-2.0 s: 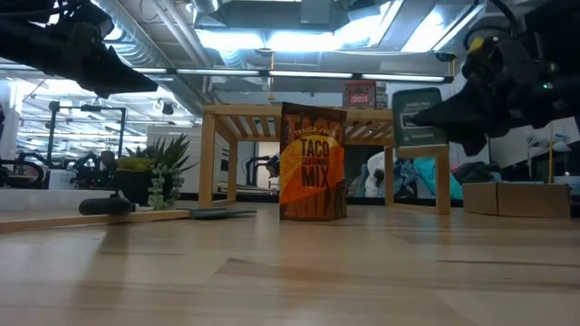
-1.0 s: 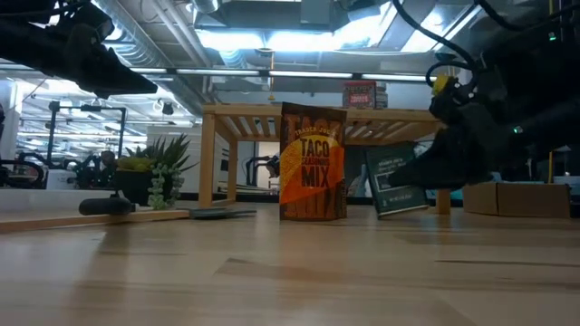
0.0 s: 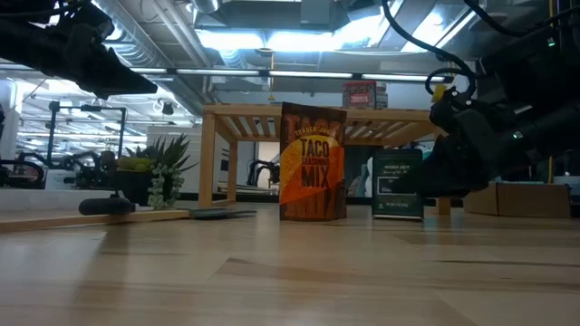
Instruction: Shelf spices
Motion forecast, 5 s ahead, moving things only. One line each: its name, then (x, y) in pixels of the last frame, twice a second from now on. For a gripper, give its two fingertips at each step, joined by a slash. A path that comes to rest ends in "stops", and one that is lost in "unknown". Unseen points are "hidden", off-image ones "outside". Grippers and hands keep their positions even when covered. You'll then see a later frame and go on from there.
green black pepper tin: (397, 184) (390, 184) stops
robot's right gripper: (391, 187)/(393, 192) (391, 190)/(393, 195) (379, 193)/(382, 196) (379, 192)/(381, 195) (379, 192)/(380, 194) (380, 198)/(381, 200) (378, 199)/(379, 201) (405, 196)/(399, 199) (414, 98)/(402, 113) (405, 75)/(397, 83) (383, 52)/(382, 52)

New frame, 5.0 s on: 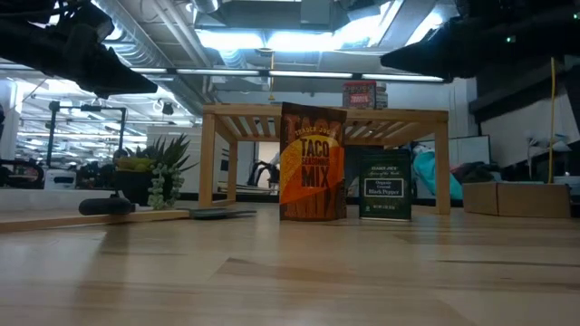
red smoked paprika tin: (360, 100) (360, 100) (360, 100) (360, 100) (355, 100) (345, 99) (341, 96) (345, 93) (369, 91) (394, 90) (428, 134)
robot's right gripper: (383, 52)/(382, 52) (388, 52)/(408, 50) (373, 79)/(386, 87) (375, 85)/(382, 97) (358, 82)/(365, 94) (341, 95)/(347, 107) (341, 93)/(343, 101) (336, 81)/(336, 91) (357, 67)/(358, 78) (392, 75)/(392, 88) (425, 134)/(429, 141)

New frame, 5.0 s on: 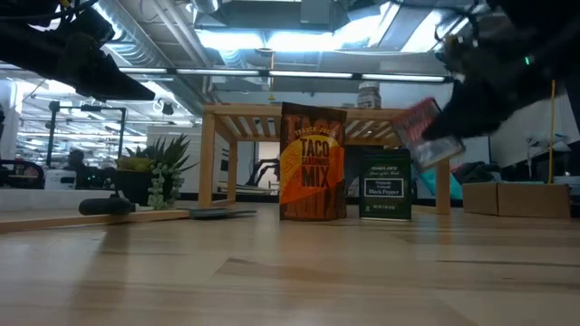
red smoked paprika tin: (428, 134) (437, 158) (431, 161) (422, 177) (416, 186) (416, 185) (417, 185) (420, 186) (423, 186) stops
robot's right gripper: (425, 134)/(429, 141) (434, 153)/(439, 163) (424, 160)/(428, 168) (408, 182)/(414, 189) (402, 191)/(409, 196) (396, 178)/(403, 184) (395, 157)/(400, 164) (402, 173)/(406, 180) (407, 176)/(407, 184) (407, 177)/(407, 184) (413, 184)/(411, 201)

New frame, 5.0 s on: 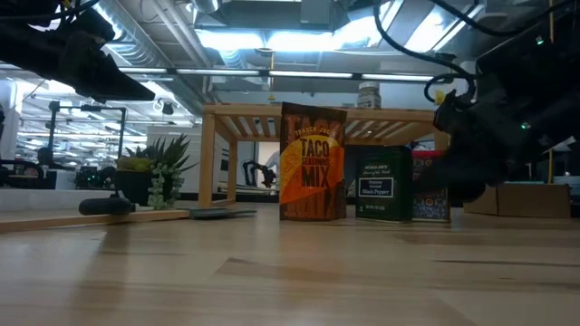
white-lidded bagel seasoning jar: (369, 101) (369, 101) (369, 101) (369, 101) (369, 101) (369, 101) (369, 101) (369, 101) (369, 101) (381, 86) (393, 72)
robot's right gripper: (413, 184)/(411, 201) (399, 172)/(398, 187) (398, 140)/(392, 161) (405, 48)/(392, 83) (404, 9)/(391, 49) (393, 38)/(421, 45) (380, 53)/(404, 65) (370, 91)/(392, 101) (348, 97)/(369, 102) (352, 100)/(363, 102) (359, 88)/(368, 91)

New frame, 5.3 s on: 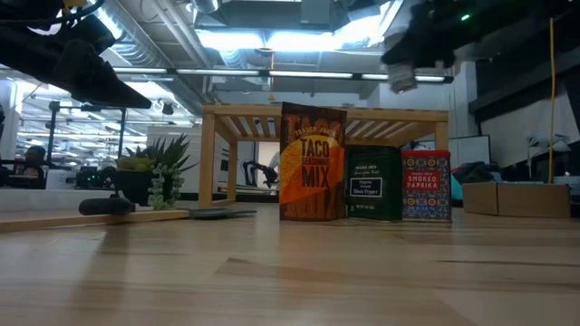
white-lidded bagel seasoning jar: (400, 63) (432, 82) (465, 100) (490, 118) (486, 136) (481, 154) (482, 168) stops
robot's left gripper: (149, 106)/(149, 106) (150, 103)/(150, 103) (150, 104)/(150, 103) (150, 104)/(150, 103) (150, 104)/(150, 104) (150, 105)/(150, 105) (150, 105)/(150, 105) (150, 105)/(150, 105) (148, 103)/(148, 102) (160, 88)/(160, 88) (202, 96)/(202, 96)
robot's right gripper: (388, 53)/(396, 59) (439, 76)/(441, 91) (460, 97)/(454, 115) (476, 97)/(464, 117) (471, 120)/(456, 137) (455, 143)/(440, 158) (459, 155)/(436, 173) (452, 148)/(430, 167) (447, 99)/(423, 123) (448, 50)/(422, 77) (431, 46)/(410, 71)

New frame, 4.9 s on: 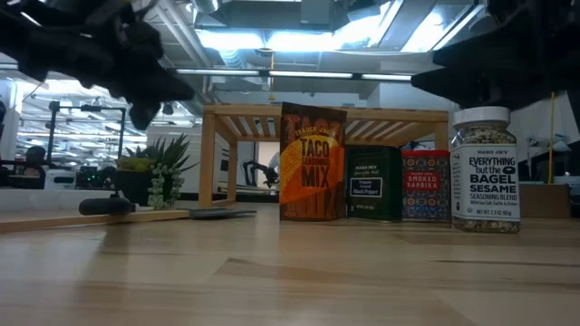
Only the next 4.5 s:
robot's left gripper: (193, 95)/(193, 95) (229, 81)/(229, 79) (251, 93)/(250, 78) (238, 76)/(229, 58) (241, 157)/(237, 150) (278, 150)/(277, 146) (277, 155)/(283, 155) stops
robot's right gripper: (433, 51)/(412, 75) (429, 46)/(408, 71) (419, 52)/(401, 77) (378, 57)/(366, 85) (356, 76)/(351, 95) (359, 82)/(354, 103) (368, 76)/(355, 101) (370, 79)/(357, 105) (370, 79)/(357, 105) (357, 111)/(351, 129)

